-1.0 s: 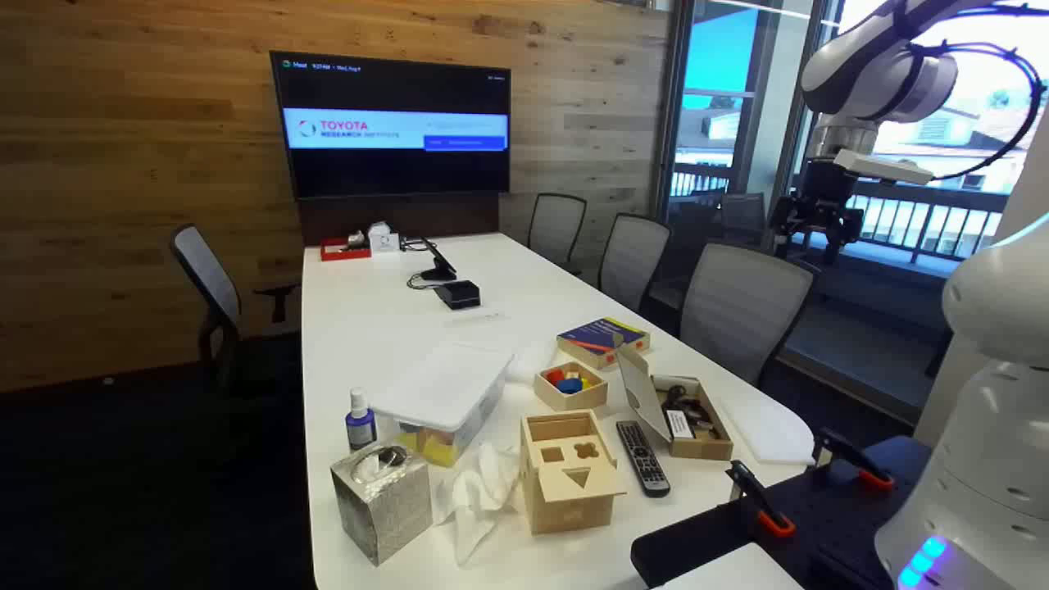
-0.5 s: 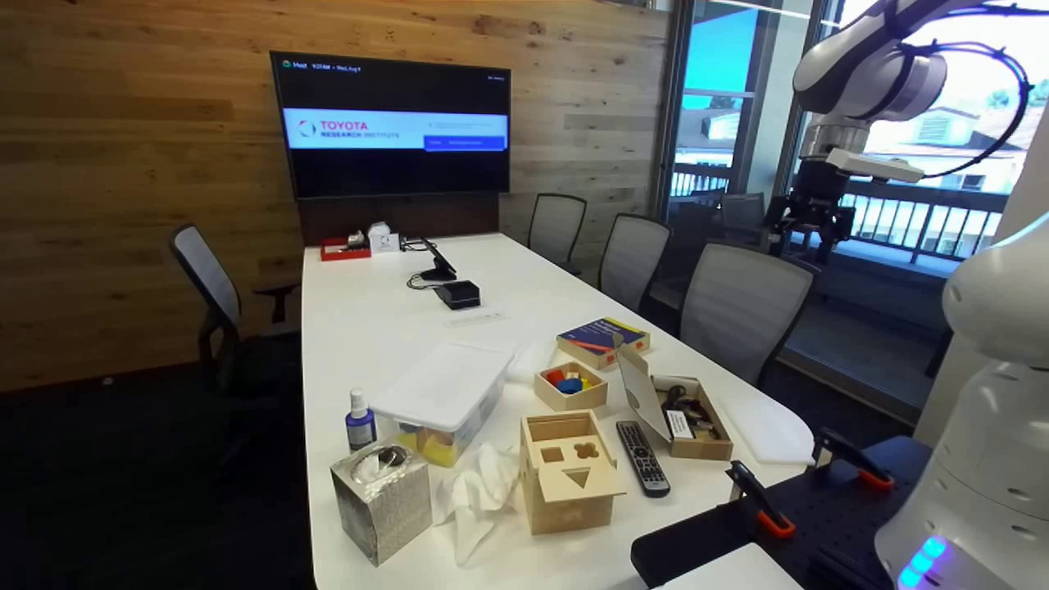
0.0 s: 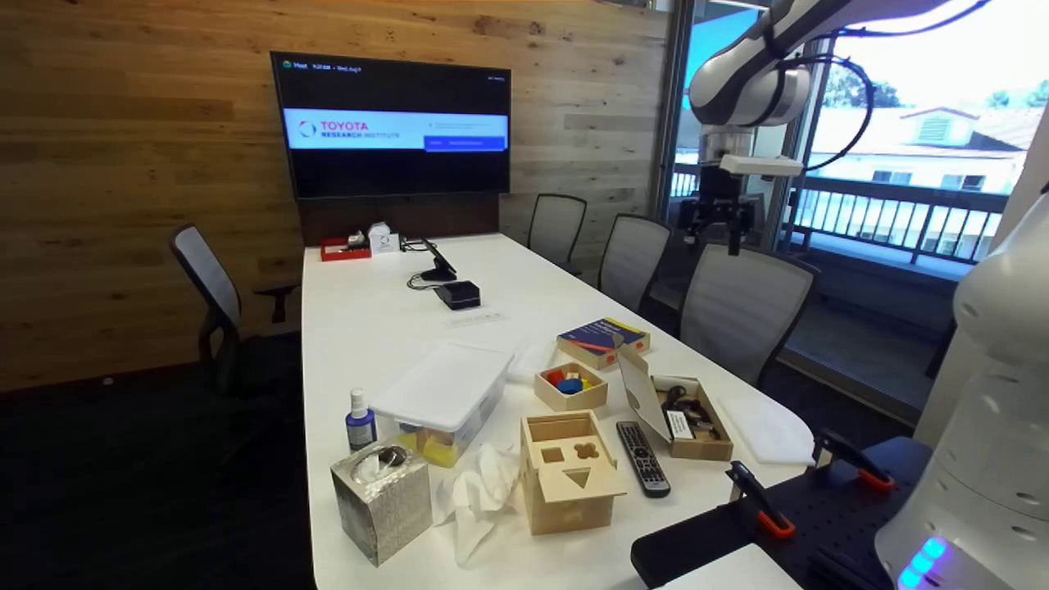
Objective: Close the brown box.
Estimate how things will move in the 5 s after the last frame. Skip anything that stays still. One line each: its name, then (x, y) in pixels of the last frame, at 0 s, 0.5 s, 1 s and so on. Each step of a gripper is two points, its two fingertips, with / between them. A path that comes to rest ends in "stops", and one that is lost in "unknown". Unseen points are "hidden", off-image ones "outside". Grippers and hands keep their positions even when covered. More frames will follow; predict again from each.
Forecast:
gripper: (731, 255)/(694, 256) (670, 304)/(633, 310) (649, 342)/(613, 349) (640, 359)/(605, 368) (645, 361)/(609, 375) (654, 362)/(621, 380) (660, 358)/(627, 376) (668, 355)/(636, 374) (690, 362)/(658, 382) (712, 362)/(680, 382) (729, 376)/(696, 393)

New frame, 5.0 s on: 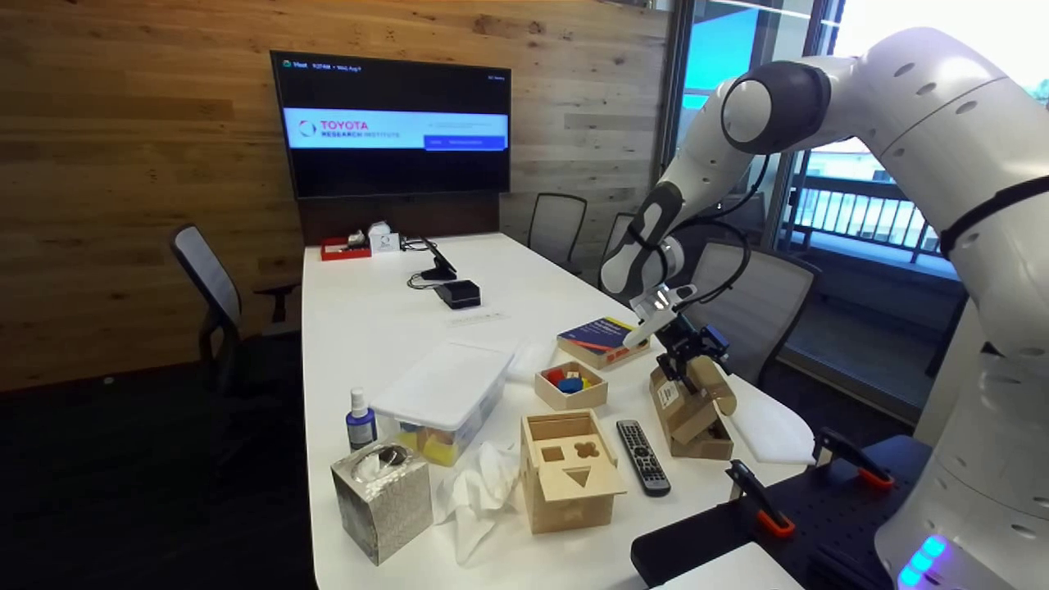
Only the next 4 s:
gripper: (729, 376)/(696, 393) (729, 385)/(695, 396) (730, 398)/(696, 405) (722, 406)/(689, 411) (718, 409)/(685, 412) (709, 412)/(677, 413) (709, 409)/(676, 410) (725, 386)/(689, 390) (725, 345)/(686, 350)

